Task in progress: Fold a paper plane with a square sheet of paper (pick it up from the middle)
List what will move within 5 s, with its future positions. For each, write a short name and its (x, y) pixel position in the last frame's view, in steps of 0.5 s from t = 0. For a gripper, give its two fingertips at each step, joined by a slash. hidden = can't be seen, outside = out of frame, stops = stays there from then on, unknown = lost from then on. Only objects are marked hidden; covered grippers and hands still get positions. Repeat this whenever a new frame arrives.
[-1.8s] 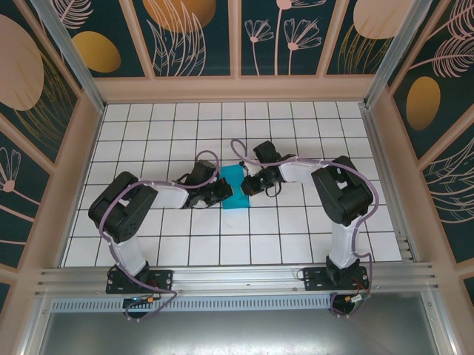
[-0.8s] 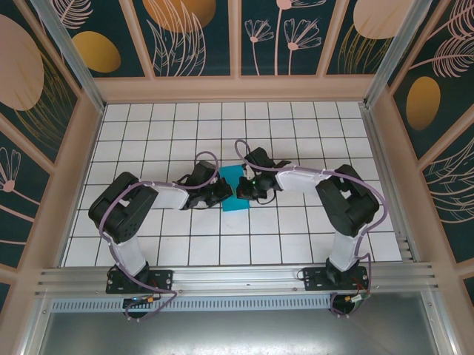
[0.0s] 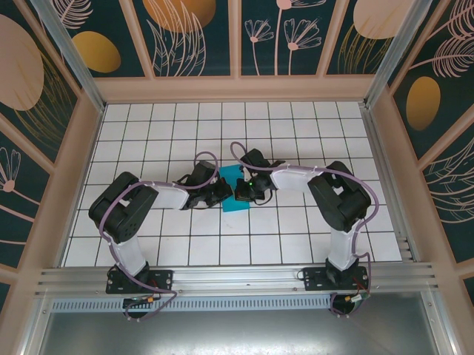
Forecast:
robot's left gripper: (231, 194)/(231, 194) (230, 194)/(231, 194) (231, 194)/(231, 194) (231, 194)/(231, 194) (230, 194)/(231, 193) (227, 189)/(234, 185) (210, 194)/(226, 182) (215, 192)/(230, 180) (224, 195)/(233, 186) (232, 189)/(239, 183) (236, 187)/(239, 186)
robot's right gripper: (238, 199)/(238, 199) (244, 205)/(244, 205) (255, 210)/(255, 210) (239, 196)/(240, 196) (249, 207)/(249, 207) (254, 185)/(259, 186) (243, 180)/(250, 181) (239, 185)/(240, 185) (244, 183)/(244, 183) (245, 182)/(245, 182) (257, 162)/(266, 166)

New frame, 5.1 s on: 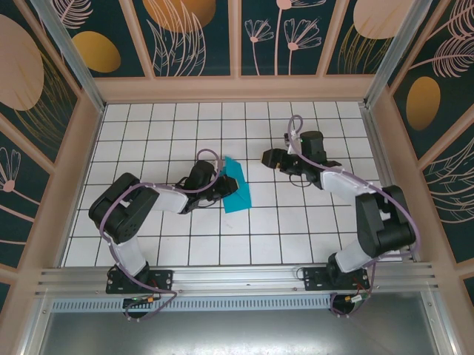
turquoise folded paper: (236, 187) (209, 171) (191, 169) (191, 174) (200, 178) (205, 180) (205, 181) (212, 183) (226, 188) (232, 189) (232, 189)
robot's left gripper: (236, 186)/(238, 185) (221, 167)/(222, 167) (192, 170)/(192, 170) (200, 181)/(203, 182) (221, 163)/(245, 163) (171, 173)/(194, 161) (151, 189)/(171, 173) (155, 187)/(175, 171) (171, 184)/(188, 170) (208, 184)/(218, 178) (225, 187)/(227, 186)
robot's right gripper: (261, 159)/(271, 162) (271, 150)/(288, 156) (274, 153)/(293, 160) (275, 157)/(295, 165) (276, 160)/(293, 168) (236, 168)/(241, 169) (193, 182)/(195, 183) (197, 191)/(199, 191) (222, 200)/(226, 199) (245, 183)/(255, 186) (250, 187)/(260, 192)

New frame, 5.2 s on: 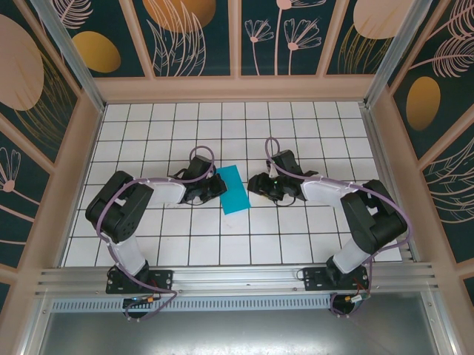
robot's left gripper: (224, 190)/(225, 189) (224, 190)/(224, 189) (224, 189)/(224, 189) (224, 190)/(224, 189) (224, 188)/(224, 188) (223, 190)/(223, 189) (220, 178)/(221, 178) (221, 183)/(221, 183) stops
robot's right gripper: (249, 188)/(259, 192) (248, 196)/(257, 200) (246, 203)/(252, 206) (243, 201)/(247, 203) (248, 206)/(249, 206) (240, 201)/(241, 202) (231, 195)/(232, 196) (228, 196)/(228, 196) stops

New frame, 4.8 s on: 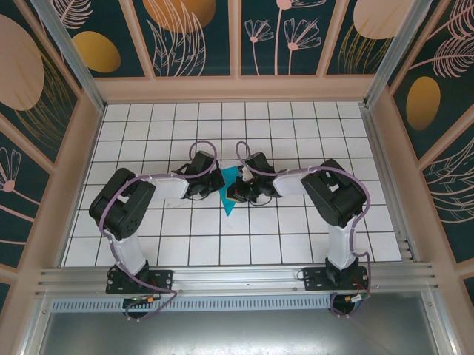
robot's left gripper: (221, 183)/(221, 183) (221, 183)/(221, 183) (219, 184)/(220, 183) (208, 180)/(210, 179) (219, 187)/(220, 186) (221, 193)/(221, 193) (222, 194)/(222, 194) (222, 194)/(223, 193) (223, 192)/(224, 192) (225, 187)/(225, 187) (234, 195)/(235, 195)
robot's right gripper: (227, 197)/(227, 197) (226, 197)/(226, 197) (225, 196)/(227, 197) (222, 194)/(227, 196) (227, 196)/(227, 196) (227, 196)/(227, 196) (227, 196)/(227, 196) (233, 188)/(233, 188) (235, 191)/(236, 191) stops

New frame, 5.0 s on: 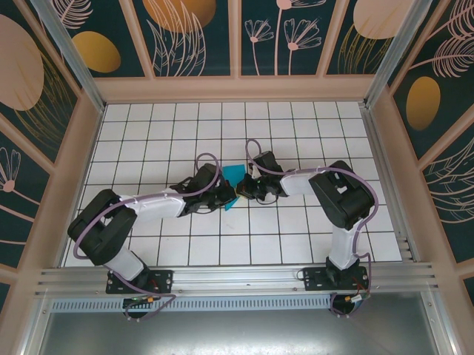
robot's left gripper: (234, 195)/(235, 195) (233, 201)/(233, 201) (231, 205)/(231, 205) (230, 208)/(231, 207) (225, 213)/(226, 212) (232, 204)/(232, 204) (230, 208)/(231, 208) stops
robot's right gripper: (237, 192)/(237, 193) (237, 192)/(237, 193) (237, 193)/(237, 193) (237, 193)/(237, 193) (238, 193)/(238, 193) (240, 194)/(240, 194) (240, 192)/(241, 193) (234, 197)/(235, 198) (235, 202)/(235, 202) (247, 191)/(247, 191) (248, 185)/(248, 185)

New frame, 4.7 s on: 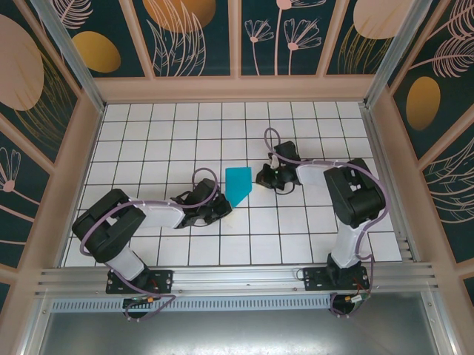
robot's left gripper: (229, 210)/(230, 210) (229, 210)/(229, 210) (228, 212)/(228, 212) (224, 210)/(224, 210) (235, 193)/(235, 193) (229, 196)/(230, 196) (229, 196)/(230, 196) (229, 196)/(230, 196) (229, 196)/(230, 196) (228, 196)/(229, 196) (213, 177)/(228, 172)
robot's right gripper: (257, 182)/(257, 182) (240, 194)/(240, 194) (241, 196)/(241, 196) (242, 197)/(242, 197) (251, 182)/(258, 187) (253, 185)/(262, 191) (251, 190)/(258, 195) (248, 189)/(254, 193) (244, 186)/(249, 190) (242, 193)/(244, 195) (247, 181)/(247, 181)

